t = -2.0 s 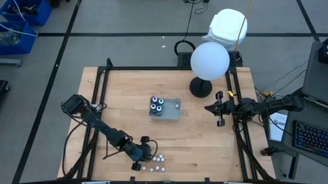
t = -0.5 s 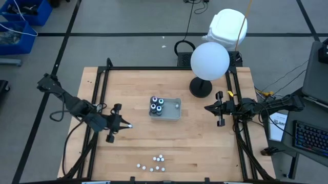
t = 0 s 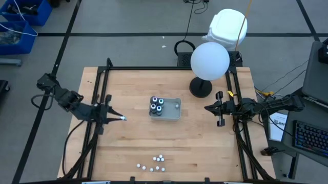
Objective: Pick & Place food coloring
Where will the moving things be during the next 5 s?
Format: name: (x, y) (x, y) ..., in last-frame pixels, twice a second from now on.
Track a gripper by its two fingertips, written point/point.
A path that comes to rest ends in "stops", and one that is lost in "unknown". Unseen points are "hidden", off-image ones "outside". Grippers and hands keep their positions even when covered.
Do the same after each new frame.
small white-capped food coloring bottle: (124, 118) (130, 115) hidden hidden hidden hidden hidden hidden hidden hidden (177, 114)
robot's left gripper: (124, 116)/(123, 119) (131, 113)/(131, 115) (158, 117)/(158, 120) (177, 111)/(178, 113) (178, 109)/(179, 111) (179, 110)/(179, 112) (178, 111)/(179, 112) (178, 111)/(179, 113) (179, 110)/(179, 114) (176, 105)/(177, 111) (148, 97)/(148, 98)

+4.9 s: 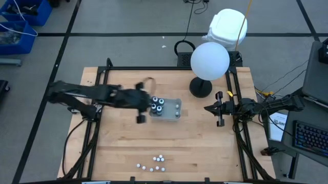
robot's left gripper: (155, 100)/(155, 103) (131, 97)/(131, 98) (129, 99)/(129, 99) (131, 104)/(131, 104) (131, 104)/(131, 105) (131, 103)/(131, 105) (134, 107)/(134, 109) stops
robot's right gripper: (204, 108)/(204, 108) (204, 108)/(204, 108) (204, 108)/(204, 108) (204, 108)/(204, 108) (204, 108)/(204, 108) (202, 109)/(202, 109) (201, 116)/(201, 116) (193, 138)/(193, 138) (182, 141)/(182, 141) (180, 145)/(180, 145) (162, 149)/(162, 149)

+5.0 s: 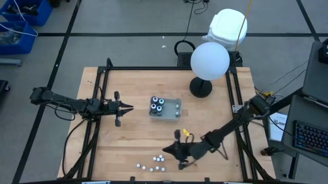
small white-capped food coloring bottle: (163, 169) (163, 169) (163, 169) (163, 169) (163, 169) (163, 169) (163, 169) (163, 169) (163, 170) (162, 170) (166, 163)
robot's right gripper: (162, 149)/(162, 149) (164, 160)/(163, 157) (165, 160)/(163, 154) (164, 169)/(161, 162) (160, 174)/(157, 167) (161, 174)/(159, 167) (163, 173)/(161, 166) (162, 171)/(160, 164) (162, 171)/(161, 168) (162, 171)/(161, 169) (164, 166)/(163, 164)

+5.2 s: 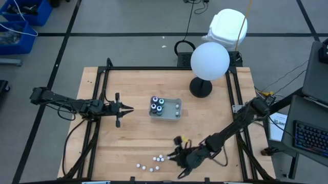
small white-capped food coloring bottle: (169, 157) (185, 134) (196, 118) (197, 113) (188, 112) (176, 109) (167, 105) (167, 106) (167, 106) hidden hidden
robot's right gripper: (168, 157)/(168, 155) (190, 127)/(190, 126) (196, 117)/(196, 116) (199, 113)/(199, 111) (196, 111)/(196, 109) (169, 109)/(170, 107) (166, 106)/(166, 105) (166, 106)/(167, 105) (165, 104)/(166, 103) (168, 106)/(168, 104) (168, 106)/(168, 104)

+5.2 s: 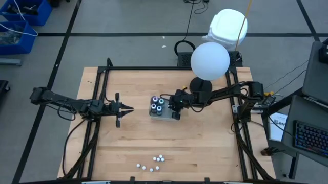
robot's right gripper: (168, 106)/(168, 104) (167, 107)/(168, 106) (167, 108)/(167, 105) (166, 106)/(167, 102) (177, 109)/(177, 107) (197, 111)/(197, 111) (202, 115)/(202, 115) (201, 114)/(201, 114) (201, 115)/(201, 115) (200, 115)/(200, 115) (197, 121)/(197, 121)

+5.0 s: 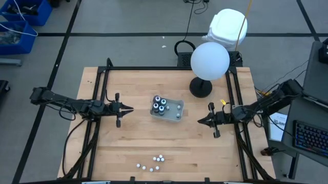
robot's left gripper: (134, 108)/(134, 110) (135, 117)/(135, 119) (135, 134)/(135, 135) (140, 158)/(140, 158) (138, 168)/(136, 175) (138, 161)/(136, 170) (141, 162)/(139, 171) (141, 163)/(139, 171) (141, 164)/(139, 172) (140, 163)/(138, 169) (140, 164)/(139, 167)
robot's right gripper: (197, 121)/(197, 121) (197, 122)/(197, 122) (197, 125)/(197, 125) (197, 128)/(197, 128) stops

